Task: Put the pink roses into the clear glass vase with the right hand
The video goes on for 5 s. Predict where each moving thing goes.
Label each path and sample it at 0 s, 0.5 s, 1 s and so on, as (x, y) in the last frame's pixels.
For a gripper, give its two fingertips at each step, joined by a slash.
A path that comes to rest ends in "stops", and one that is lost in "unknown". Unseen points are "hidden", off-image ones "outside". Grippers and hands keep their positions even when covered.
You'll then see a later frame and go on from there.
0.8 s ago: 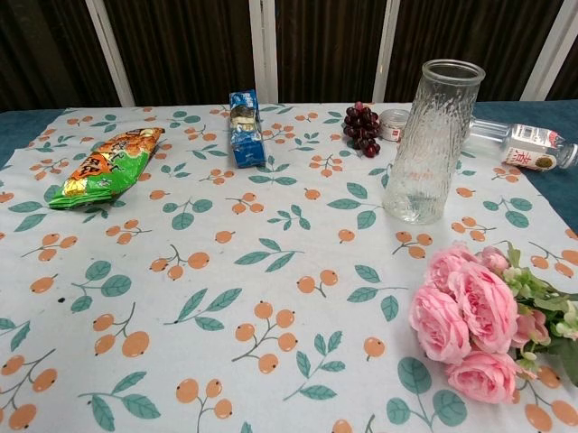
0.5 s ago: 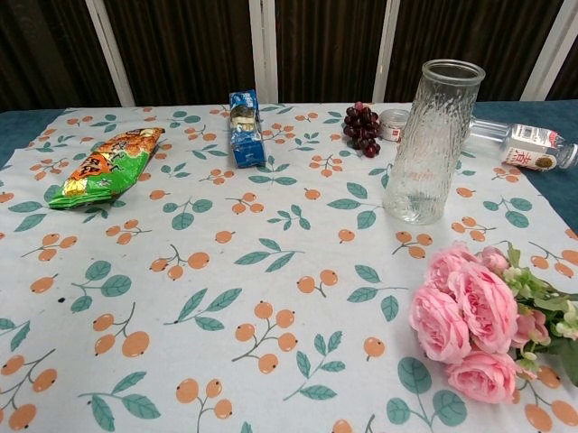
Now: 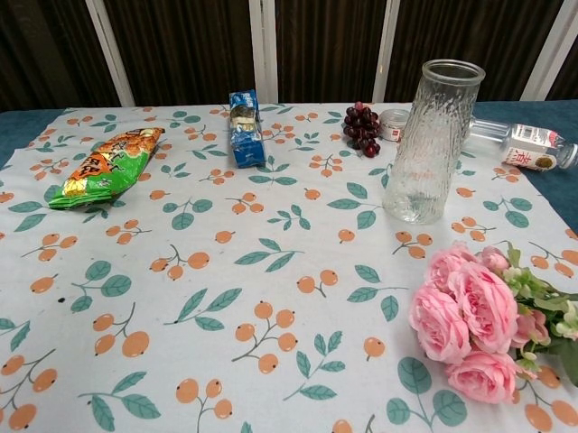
pink rose bouquet: (501, 320) (501, 320) (501, 320) (500, 319) (498, 315) (513, 226) (571, 9) hidden (506, 18) (485, 18) (462, 19)
orange-tipped robot gripper: outside outside outside (479, 247)/(564, 362) (464, 269)/(517, 354) (502, 222)/(522, 258) outside outside outside outside outside

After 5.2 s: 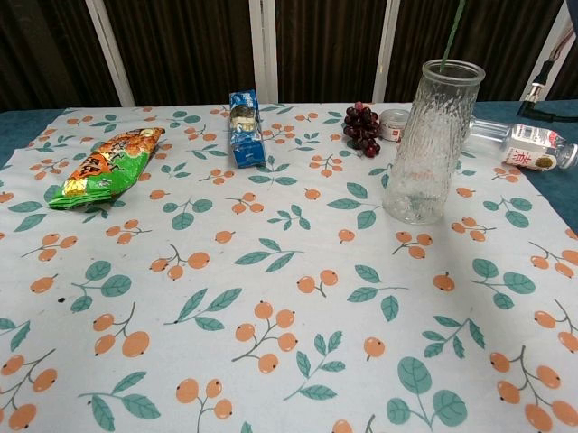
pink rose bouquet: (457, 20) (474, 32) (454, 38) (456, 43) (471, 41) (466, 44) (460, 41) (463, 44) (465, 48) stops
orange-tipped robot gripper: outside outside (453, 0)/(451, 0) (447, 0)/(443, 7) (448, 9)/(444, 17) (441, 13)/(436, 20) (449, 0)/(446, 0) (465, 2)/(455, 14) (492, 8)/(465, 49) (538, 28)/(512, 93) (574, 61)/(576, 131)

